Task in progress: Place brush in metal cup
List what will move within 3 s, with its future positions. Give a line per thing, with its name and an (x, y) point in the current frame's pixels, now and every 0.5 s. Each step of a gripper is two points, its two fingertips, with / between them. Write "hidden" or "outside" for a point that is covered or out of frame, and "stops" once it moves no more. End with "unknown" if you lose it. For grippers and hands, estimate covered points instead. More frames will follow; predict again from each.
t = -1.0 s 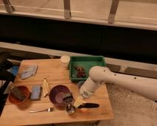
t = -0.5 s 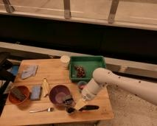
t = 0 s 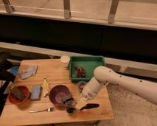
black-handled brush: (81, 104) (80, 104) (80, 105) (81, 107) stops
orange peach: (83, 106) (82, 105) (83, 105) (83, 104) (86, 103) (91, 100) (94, 99)
robot's right gripper: (78, 105)/(78, 104) (77, 106)/(77, 105) (78, 107)/(78, 106) (78, 111)/(79, 104) (78, 113)/(81, 101) (77, 110)/(81, 98) (79, 99)/(86, 88)

